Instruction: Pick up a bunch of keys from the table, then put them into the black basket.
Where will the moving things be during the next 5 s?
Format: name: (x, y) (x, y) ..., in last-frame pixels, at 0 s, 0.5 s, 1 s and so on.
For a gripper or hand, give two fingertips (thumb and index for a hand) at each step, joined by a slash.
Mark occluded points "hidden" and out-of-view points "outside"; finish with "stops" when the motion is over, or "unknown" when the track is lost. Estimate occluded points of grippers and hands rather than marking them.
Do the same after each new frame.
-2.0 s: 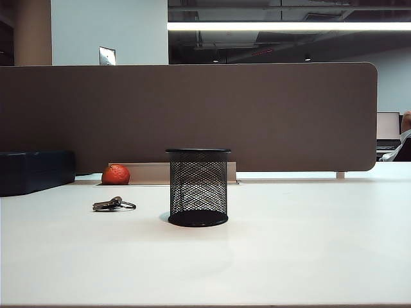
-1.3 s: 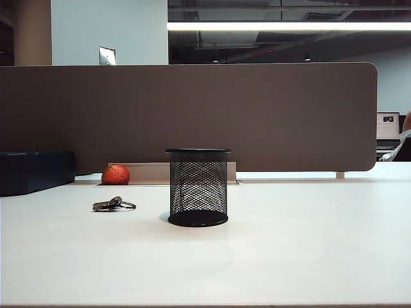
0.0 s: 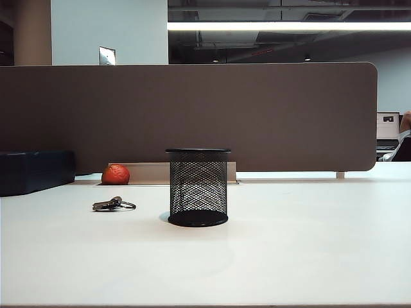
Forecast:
bunch of keys: (114, 205) (114, 205) (114, 205) (114, 205) (114, 205) (114, 205) (114, 205) (117, 201) (128, 161) (142, 114) (180, 94)
robot's left gripper: outside (20, 4)/outside (50, 72)/(79, 67) (87, 151)/(107, 156) (100, 178)/(120, 186) (100, 192)/(117, 200) (101, 206)/(118, 216) (109, 210)/(110, 210) (110, 198)/(111, 199) (127, 112)/(129, 112) (173, 102)/(175, 101)

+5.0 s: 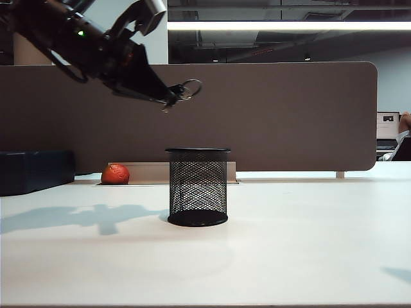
bunch of keys: (181, 94) (191, 113) (191, 131) (193, 135) (200, 211) stops
robot's left gripper: (174, 102)/(175, 101) (187, 118)/(189, 118) (184, 139)/(185, 139) (185, 144)/(187, 144) (187, 140)/(192, 139) (188, 112)/(196, 112) (135, 47)/(137, 48) outside outside outside outside

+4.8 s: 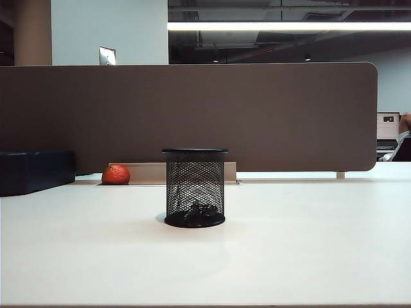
human hand: outside outside outside outside outside outside outside outside outside (154, 78)/(184, 108) (184, 143)/(196, 172)

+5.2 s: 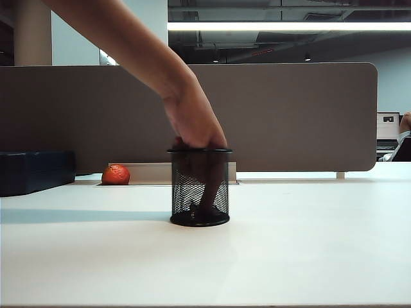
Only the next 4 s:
bunch of keys: (204, 210) (163, 142) (80, 200) (68, 203) stops
human hand: (202, 182)/(203, 210) (167, 129)/(175, 127) (69, 175)/(78, 180) (16, 164)/(28, 164) outside outside outside outside outside

